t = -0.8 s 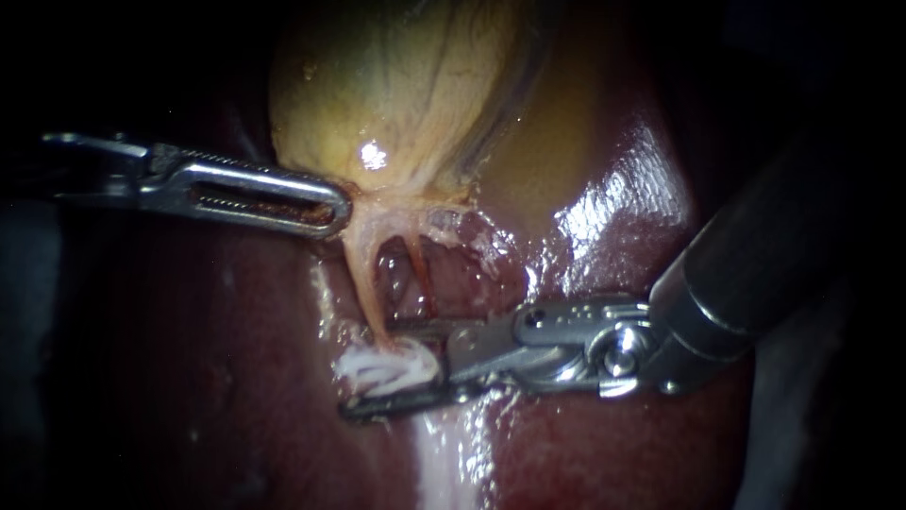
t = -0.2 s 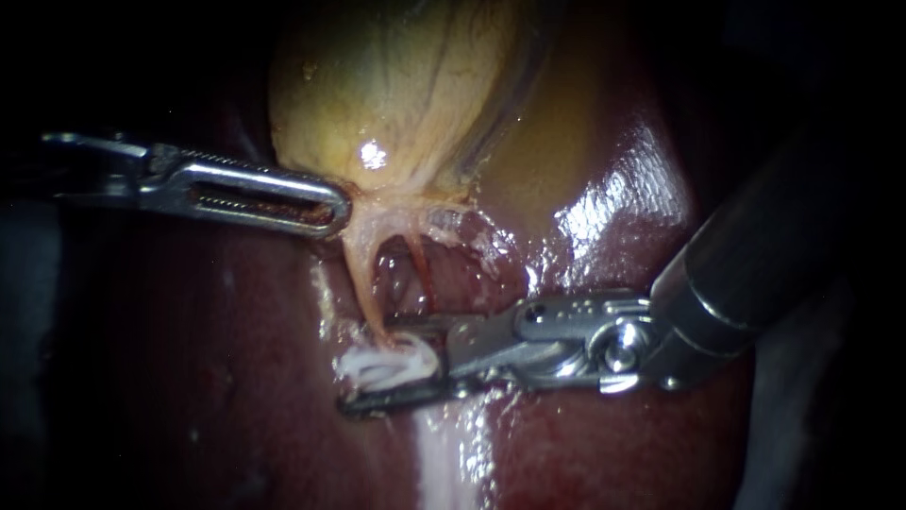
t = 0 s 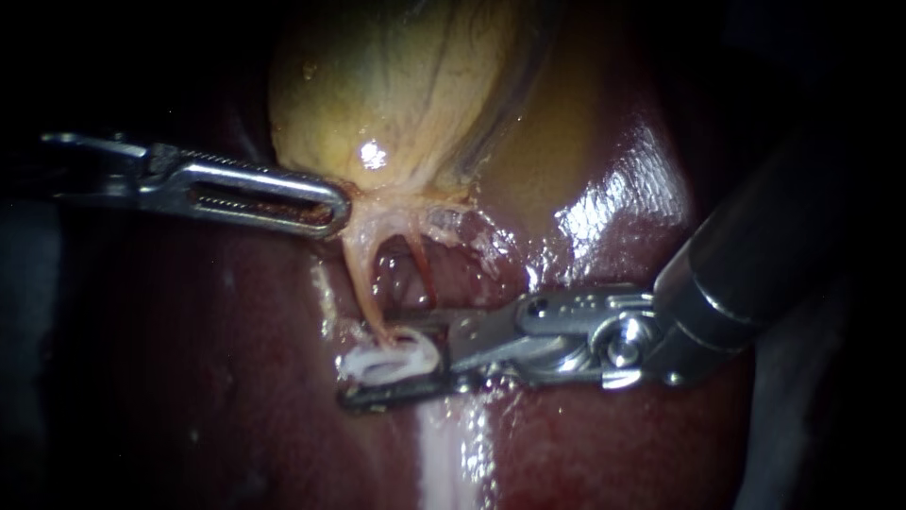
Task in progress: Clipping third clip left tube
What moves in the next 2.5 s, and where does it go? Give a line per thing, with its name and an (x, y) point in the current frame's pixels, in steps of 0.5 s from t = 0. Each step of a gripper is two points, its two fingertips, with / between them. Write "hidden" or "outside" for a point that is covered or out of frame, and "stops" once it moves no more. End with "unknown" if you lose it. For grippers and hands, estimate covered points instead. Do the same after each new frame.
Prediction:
white surgical clip: (392, 361) (395, 346) (365, 343) (351, 322) (340, 304) (340, 295)
right gripper: (341, 401)/(348, 330) (343, 387)/(353, 317) (309, 385)/(324, 310) (292, 364)/(310, 292) (279, 345)/(299, 276) (280, 334)/(299, 268)

